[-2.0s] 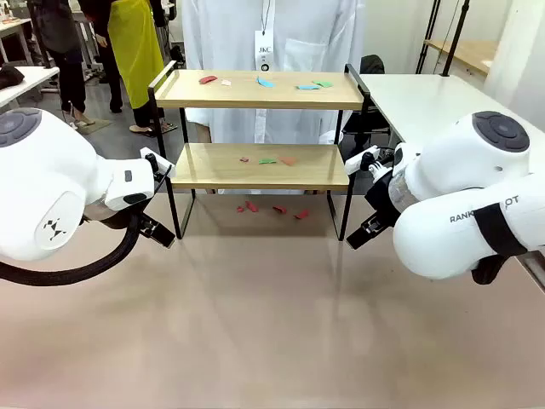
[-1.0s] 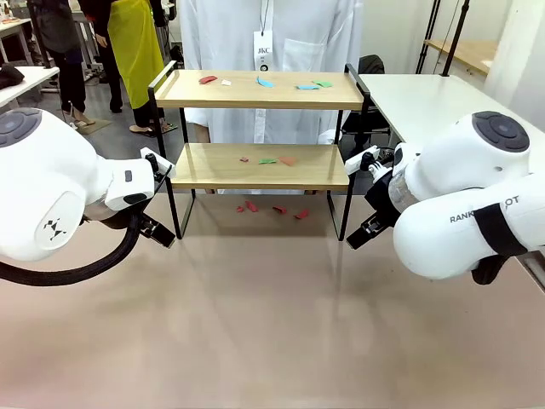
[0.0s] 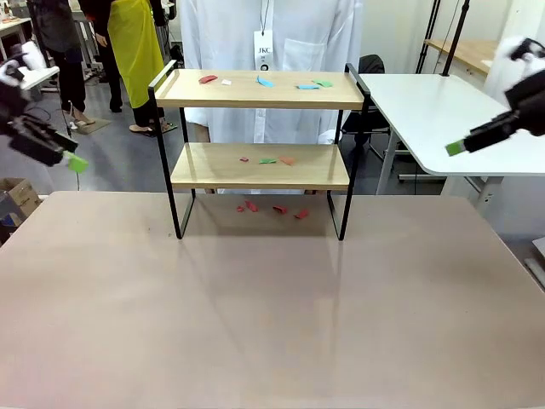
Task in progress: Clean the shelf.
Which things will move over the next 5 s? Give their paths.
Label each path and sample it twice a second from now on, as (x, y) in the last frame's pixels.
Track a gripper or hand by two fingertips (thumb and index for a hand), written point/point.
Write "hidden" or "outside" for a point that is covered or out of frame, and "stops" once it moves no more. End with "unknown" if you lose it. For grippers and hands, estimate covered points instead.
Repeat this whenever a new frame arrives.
turquoise microfiber duster: hidden hidden hidden hidden hidden hidden hidden (176, 130) (150, 112) (145, 101) (152, 98)
human hand on the left: (214, 180)/(212, 193) (213, 180)/(212, 193) (213, 180)/(211, 193) (213, 180)/(211, 193) (213, 180)/(211, 193) (213, 180)/(211, 193) (213, 180)/(210, 193) (173, 144)/(165, 150) (137, 116)/(127, 122) (132, 107)/(122, 114) (138, 105)/(128, 112)
human hand on the right: (310, 181)/(308, 194) (309, 181)/(307, 194) (308, 181)/(307, 194) (308, 181)/(307, 194) (308, 181)/(307, 194) (308, 181)/(307, 194) (308, 181)/(307, 194) (309, 181)/(307, 194) (311, 181)/(310, 194) (320, 178)/(319, 191) (327, 176)/(326, 189)
robot's left gripper: (87, 169)/(79, 149) (58, 182)/(63, 162) (54, 184)/(59, 164) (67, 191)/(73, 175) (56, 171)/(70, 155) (45, 160)/(64, 145) stops
robot's right gripper: (469, 136)/(446, 149) (486, 150)/(477, 162) (486, 154)/(475, 165) (478, 156)/(470, 167) (474, 148)/(468, 158) (481, 135)/(476, 146) stops

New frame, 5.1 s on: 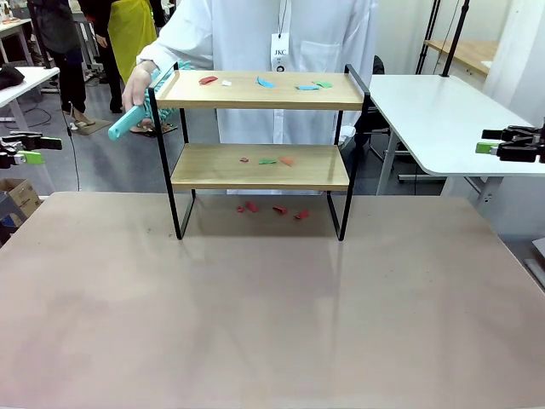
turquoise microfiber duster: (152, 98) (146, 98) (140, 99) (136, 100) (133, 101) (131, 101) (131, 101) (130, 101) (129, 101) (128, 101) (124, 98)
human hand on the left: (138, 104)/(128, 112) (132, 104)/(122, 112) (125, 106)/(115, 114) (118, 108)/(110, 115) (115, 109)/(106, 116) (114, 109)/(105, 117) (113, 109)/(104, 116) (112, 108)/(103, 116) (111, 109)/(101, 116) (111, 108)/(101, 115) (105, 105)/(95, 111)
human hand on the right: (328, 176)/(327, 189) (319, 179)/(318, 192) (313, 181)/(312, 194) (310, 181)/(309, 194) stops
robot's left gripper: (44, 160)/(62, 145) (38, 151)/(58, 136) (18, 100)/(28, 89) (47, 96)/(31, 80) (91, 120)/(60, 103) (93, 119)/(62, 104) (109, 123)/(73, 108) (111, 136)/(72, 121) (105, 138)/(93, 134) (104, 140)/(93, 137) (93, 135)/(87, 134)

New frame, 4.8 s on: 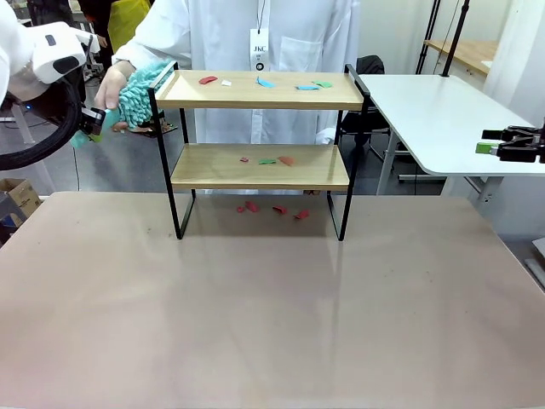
turquoise microfiber duster: (126, 100) (120, 95) (120, 97) (119, 98) (100, 103) (75, 137) (59, 184) (53, 239) (54, 245) stops
human hand on the left: (111, 107)/(100, 114) (96, 101)/(87, 107) (149, 136)/(143, 146) (202, 171)/(199, 184) (213, 178)/(212, 192) (214, 178)/(212, 192) stops
human hand on the right: (307, 181)/(307, 194) (307, 181)/(307, 194) (308, 181)/(307, 194) (308, 181)/(307, 194) (309, 181)/(308, 194) (309, 181)/(308, 194) (309, 181)/(308, 194) (309, 181)/(307, 194) (309, 181)/(307, 193) (276, 139)/(277, 150) (245, 143)/(238, 149)
robot's left gripper: (98, 137)/(92, 135) (91, 134)/(84, 133) (92, 136)/(86, 135) (92, 136)/(86, 135) (61, 133)/(55, 131) outside outside outside outside stops

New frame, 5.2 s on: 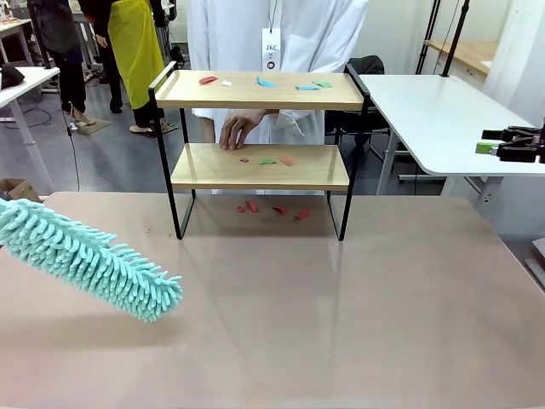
turquoise microfiber duster: (54, 245) (54, 245) (54, 245) (92, 251) (213, 191) (241, 184) (249, 184) (278, 167) (304, 163) (316, 163) (314, 167)
human hand on the left: (217, 175)/(215, 187) (227, 174)/(225, 187) (229, 174)/(227, 187) (221, 174)/(220, 187) (215, 175)/(214, 187) (213, 177)/(211, 189) (213, 177)/(211, 190) (214, 177)/(212, 190) outside outside outside
human hand on the right: (232, 145)/(223, 148) (232, 145)/(223, 148) (232, 145)/(223, 148) (232, 145)/(223, 148) (248, 114)/(238, 113) (300, 149)/(305, 164) (310, 178)/(308, 191) (311, 180)/(309, 193) (311, 180)/(309, 193) outside outside
robot's left gripper: outside outside outside outside (96, 193)/(98, 189) (161, 213)/(158, 210) (168, 212)/(164, 209) (220, 205)/(214, 204) (274, 205)/(268, 205) (299, 202)/(292, 203) (306, 210)/(299, 211)

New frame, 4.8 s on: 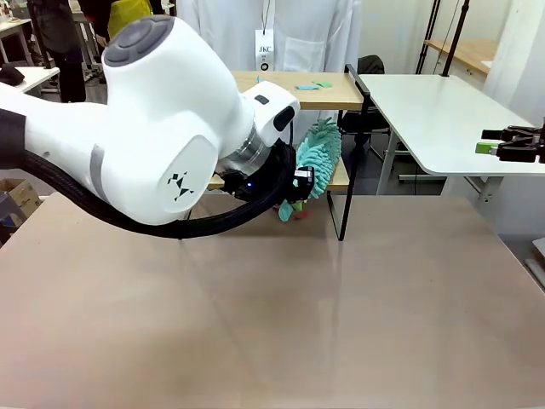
turquoise microfiber duster: (313, 165) (317, 169) (306, 167) (277, 165) (238, 166) (200, 167) (192, 165) (192, 163) (197, 171) (208, 195) (220, 218)
robot's left gripper: (300, 206)/(294, 207) (308, 213)/(302, 214) (292, 208)/(286, 209) (268, 207)/(261, 208) (232, 210)/(225, 210) (191, 216)/(184, 217) (149, 210)/(141, 208) (160, 208)/(152, 206) (179, 203)/(171, 201) (188, 205)/(182, 202) (130, 238)/(128, 234)

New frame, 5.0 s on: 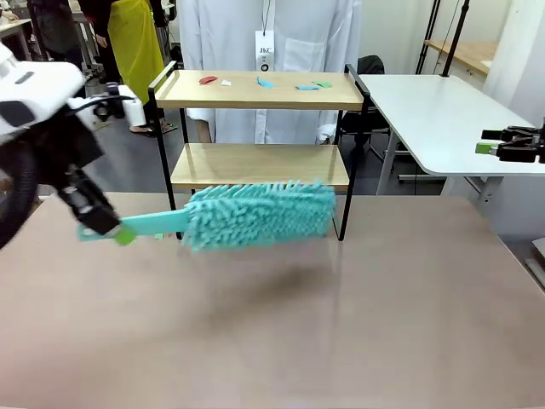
turquoise microfiber duster: (220, 218) (123, 248) (78, 281) (80, 282) (80, 282) (80, 282) (80, 282) (80, 282) (80, 282) (91, 279) (170, 271)
human hand on the left: (215, 176)/(213, 189) (215, 176)/(213, 189) (215, 176)/(213, 189) (215, 176)/(213, 189) (215, 176)/(213, 189) (215, 176)/(213, 189) (220, 175)/(219, 188) (230, 174)/(228, 187) (229, 174)/(227, 187) (222, 175)/(220, 187) (214, 175)/(212, 188)
human hand on the right: (309, 180)/(308, 193) (309, 180)/(308, 193) (309, 180)/(308, 193) (310, 180)/(309, 193) (304, 175)/(302, 188) (280, 177)/(278, 190) (269, 187)/(265, 197) (273, 197)/(266, 204) stops
robot's left gripper: (130, 238)/(128, 234) outside outside outside outside outside outside outside outside outside (60, 259)/(61, 254)

